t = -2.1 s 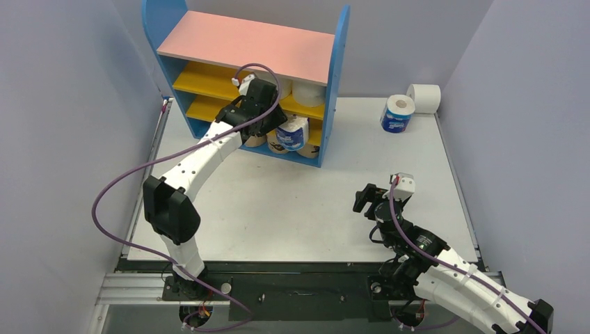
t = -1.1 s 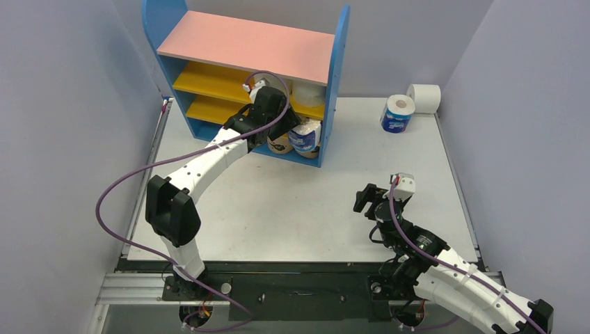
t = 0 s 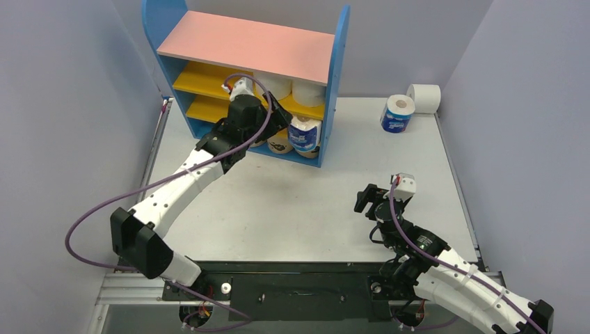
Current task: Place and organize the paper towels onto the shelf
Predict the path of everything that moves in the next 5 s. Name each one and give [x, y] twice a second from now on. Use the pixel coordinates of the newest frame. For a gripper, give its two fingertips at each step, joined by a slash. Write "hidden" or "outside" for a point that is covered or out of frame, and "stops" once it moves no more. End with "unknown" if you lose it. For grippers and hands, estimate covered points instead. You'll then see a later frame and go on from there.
blue-wrapped paper roll: [304, 134] [303, 132] [303, 132] [303, 132] [304, 131] [304, 127] [305, 124] stops
robot's left gripper: [274, 125]/[291, 115] [271, 143]/[295, 146] [280, 141]/[303, 149] [283, 138]/[305, 146] [290, 133]/[310, 140] [292, 128]/[310, 134] [292, 128]/[309, 133] [294, 125]/[311, 131] [295, 124]/[312, 130] [295, 124]/[313, 130] [287, 124]/[308, 130]

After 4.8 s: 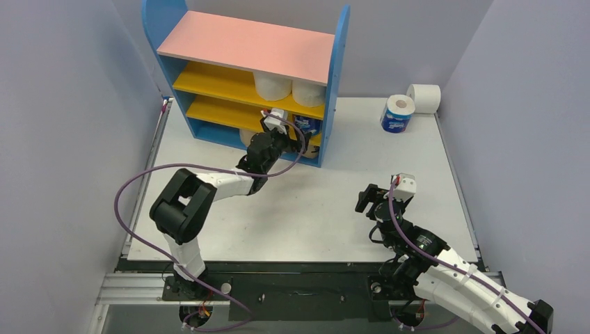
blue-wrapped paper roll: [397, 113] [397, 113] [397, 113] [397, 113] [397, 113] [397, 113] [397, 113] [397, 113] [397, 113] [394, 116] [388, 123]
robot's left gripper: [291, 125]/[311, 131] [278, 128]/[301, 131] [258, 152]/[283, 150] [246, 183]/[270, 177] [241, 197]/[263, 185] [242, 200]/[264, 190] [243, 202]/[265, 193] [245, 203]/[267, 194] [247, 204]/[269, 195] stops
robot's right gripper: [361, 193]/[380, 198] [363, 192]/[382, 197] [364, 188]/[385, 195] [364, 164]/[387, 174] [391, 134]/[407, 150] [436, 115]/[444, 136] [422, 105]/[430, 124] [410, 97]/[417, 114] [403, 103]/[411, 118] [399, 106]/[408, 119] [389, 118]/[399, 129]

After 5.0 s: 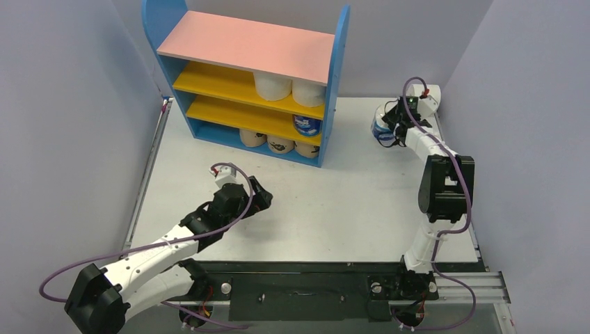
blue-wrapped paper roll: [387, 124] [383, 135] [381, 138] [381, 138] [381, 138] [368, 156] [352, 178] [351, 179] [345, 182] stops
robot's left gripper: [250, 204]/[272, 195] [253, 206]/[274, 198] [253, 209]/[273, 200] [255, 207]/[275, 199] [257, 207]/[277, 199] [258, 207]/[278, 200] [259, 205]/[279, 198] [272, 211]/[291, 206] [293, 213]/[309, 213] [299, 211]/[314, 209] [296, 212]/[312, 209]
robot's right gripper: [389, 120]/[398, 131] [365, 172]/[377, 180] [388, 131]/[403, 147] [409, 102]/[419, 118] [395, 103]/[403, 116] [376, 134]/[385, 145] [364, 159]/[374, 171] [370, 161]/[381, 172] [352, 178]/[363, 187] [372, 169]/[384, 181] [355, 160]/[367, 171]

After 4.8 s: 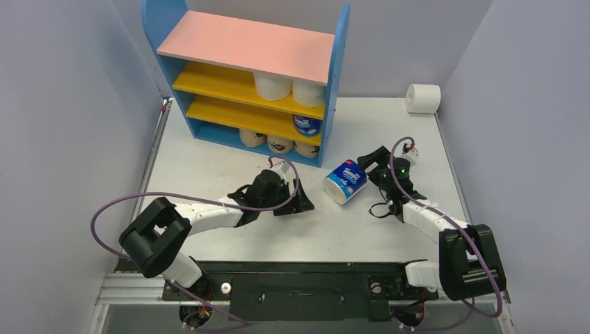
blue-wrapped paper roll: [346, 182] [334, 186] [328, 188] [327, 188] [327, 188] [325, 187] [325, 188] [320, 202] [315, 210] [312, 217] [313, 216]
robot's left gripper: [298, 210]/[314, 208] [295, 210]/[311, 208] [285, 204]/[302, 201] [275, 206]/[292, 202] [271, 206]/[288, 202] [270, 207]/[287, 203] [262, 200]/[278, 195] [249, 198]/[267, 192] [245, 197]/[263, 190] [241, 202]/[260, 192] [261, 199]/[283, 193]
robot's right gripper: [360, 159]/[372, 170] [338, 173]/[350, 181] [341, 179]/[354, 186] [337, 183]/[349, 192] [330, 183]/[339, 189] [331, 183]/[335, 187] [328, 185]/[335, 185] [308, 208]/[316, 203] [303, 220]/[310, 213] [299, 222]/[314, 208] [347, 192]/[367, 193]

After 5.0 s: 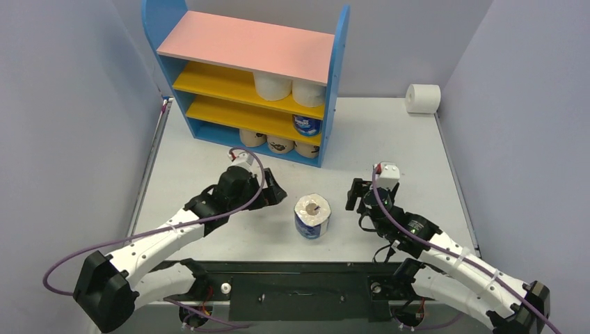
blue-wrapped paper roll: [313, 216] [313, 216] [313, 216] [310, 217] [302, 206] [276, 162] [263, 130] [260, 130] [265, 129] [270, 128] [271, 127]
robot's left gripper: [264, 198]/[286, 194] [285, 204]/[308, 206] [291, 207]/[312, 210] [296, 209]/[307, 210] [292, 203]/[299, 203] [249, 161]/[255, 159] [247, 130]/[253, 125] [246, 129]/[252, 124] [249, 126]/[254, 121] [255, 125]/[262, 119] [257, 126]/[267, 115]
robot's right gripper: [349, 193]/[369, 194] [355, 196]/[372, 201] [355, 196]/[372, 201] [355, 198]/[372, 203] stops

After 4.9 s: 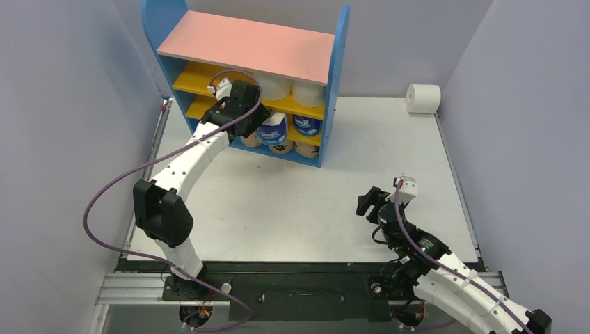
blue-wrapped paper roll: [271, 127] [273, 127] [275, 126] [277, 125] [276, 125] [276, 125] [276, 125] [276, 123] [275, 120] stops
robot's left gripper: [257, 125]/[267, 115] [259, 124]/[270, 112] [262, 124]/[273, 112] [260, 123]/[271, 110] [247, 130]/[260, 119] [258, 148]/[272, 144] [271, 145]/[285, 142] [271, 133]/[283, 130] [268, 129]/[279, 126] stops

